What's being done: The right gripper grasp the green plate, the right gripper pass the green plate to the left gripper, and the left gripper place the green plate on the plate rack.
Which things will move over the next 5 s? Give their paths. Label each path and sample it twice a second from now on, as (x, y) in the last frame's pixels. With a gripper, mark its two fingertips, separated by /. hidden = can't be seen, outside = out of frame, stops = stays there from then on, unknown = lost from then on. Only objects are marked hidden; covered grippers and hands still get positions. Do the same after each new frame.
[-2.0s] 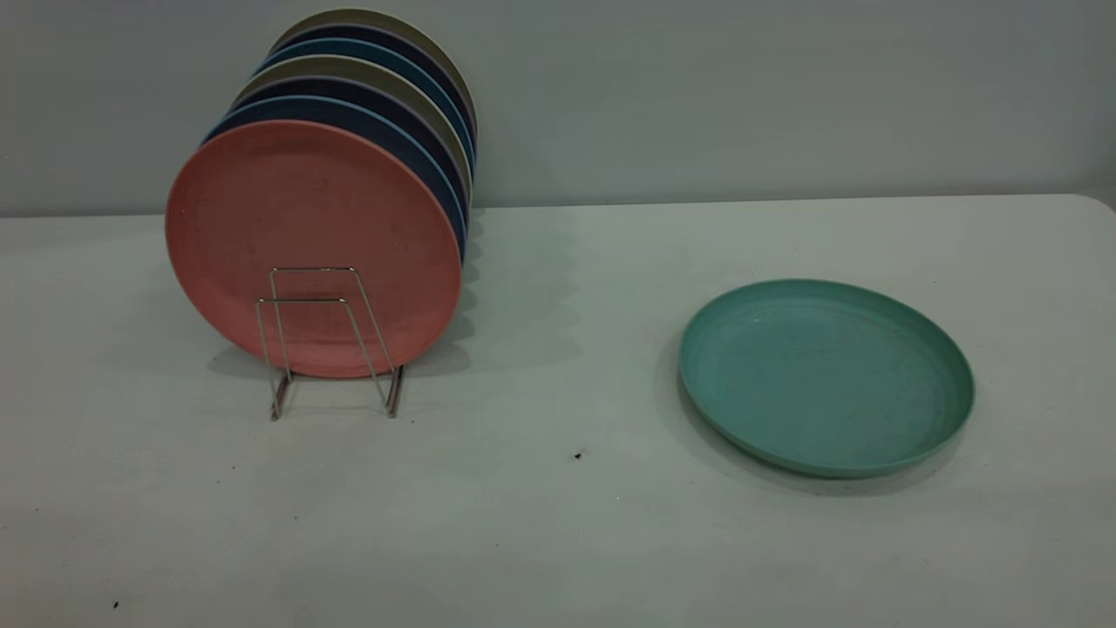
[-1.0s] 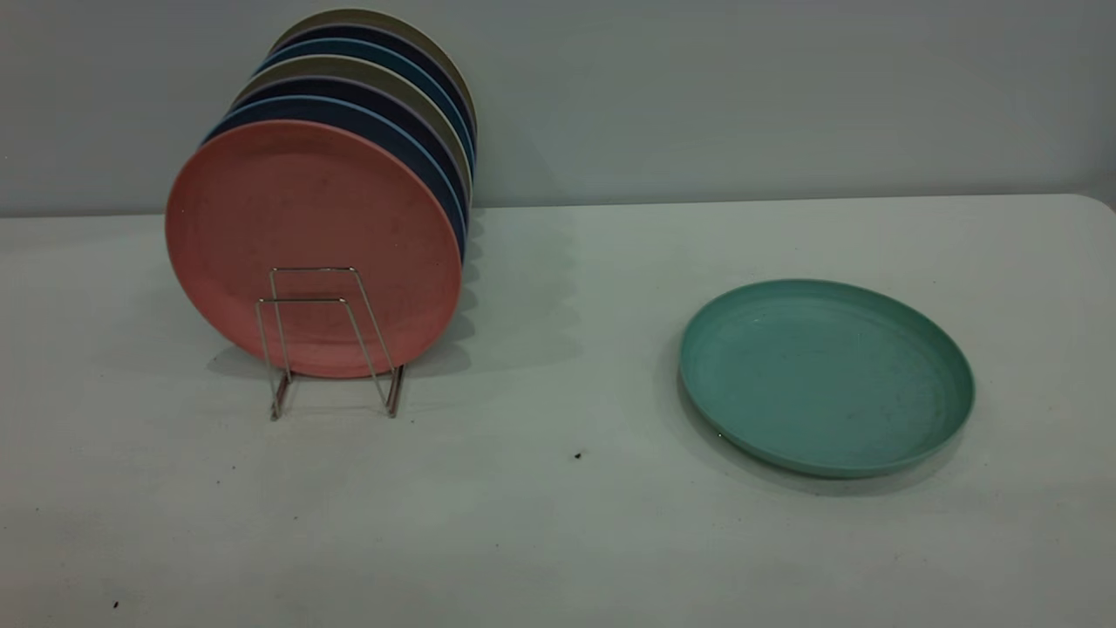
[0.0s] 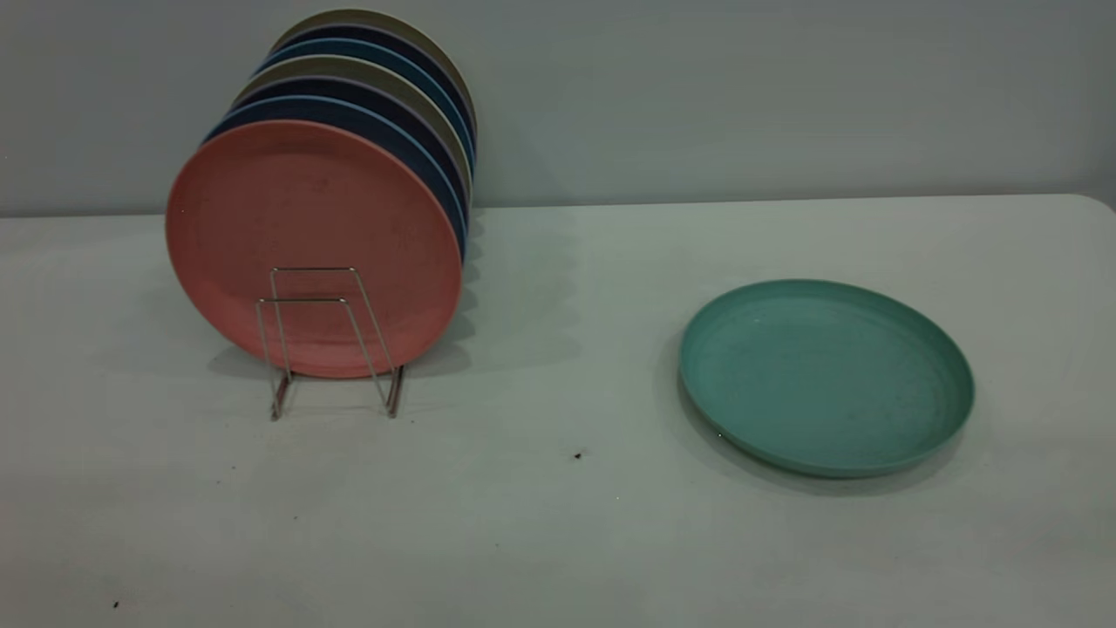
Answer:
green plate: (827, 377) (827, 377) (827, 377) (827, 377) (827, 377) (809, 377) (839, 370) (774, 334) (650, 350) (583, 310) (549, 305)
robot's left gripper: outside outside outside outside outside outside outside (82, 263)/(146, 231) (270, 294)/(330, 275) (320, 313)/(382, 292) (354, 279)/(412, 252)
robot's right gripper: outside outside (993, 257)/(1053, 292) (968, 335)/(1018, 368) (940, 364)/(986, 397) (904, 390)/(925, 403) (961, 352)/(962, 353) (889, 291)/(890, 291) (771, 295)/(773, 296) (713, 263)/(714, 263) (682, 255)/(684, 255)

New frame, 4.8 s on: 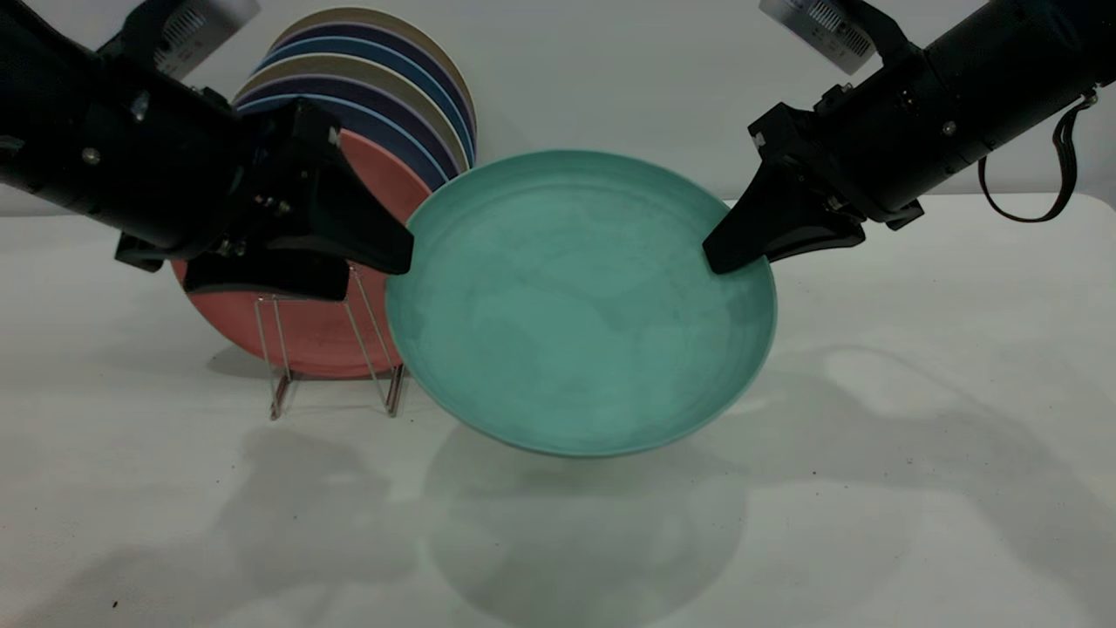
green plate: (581, 304) (483, 308) (422, 313) (332, 337) (260, 206) (189, 68) (247, 90) (276, 126) (268, 164) (258, 195) (256, 199)
robot's left gripper: (352, 283)/(410, 257) (356, 274)/(401, 254) (357, 266)/(396, 253) (322, 232)/(353, 247) (219, 66)/(219, 107) outside outside/(309, 27) (342, 13)/(337, 61) (335, 63)/(330, 108) (326, 106)/(321, 148) (326, 106)/(321, 149)
robot's right gripper: (713, 260)/(714, 260) (574, 244)/(577, 245) (588, 226)/(634, 240) (821, 188)/(871, 214) (948, 207)/(1000, 230) stops

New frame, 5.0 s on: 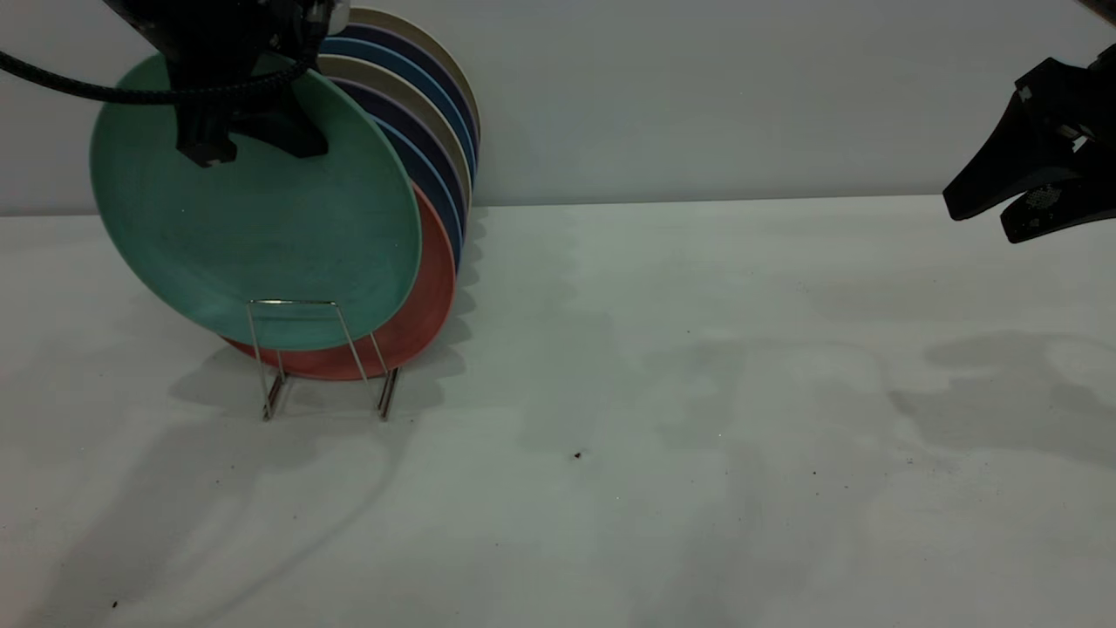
green plate: (256, 199) (285, 267) (291, 281) stops
robot's left gripper: (326, 106)/(321, 149) (324, 124)/(315, 179) (300, 83)/(293, 143) (189, 40)/(226, 81) outside outside outside outside outside outside outside
robot's right gripper: (951, 211)/(1003, 232) (951, 211)/(1004, 232) (954, 214)/(1007, 235) (916, 231)/(968, 249) (1023, 210)/(1099, 196) outside outside outside outside outside outside

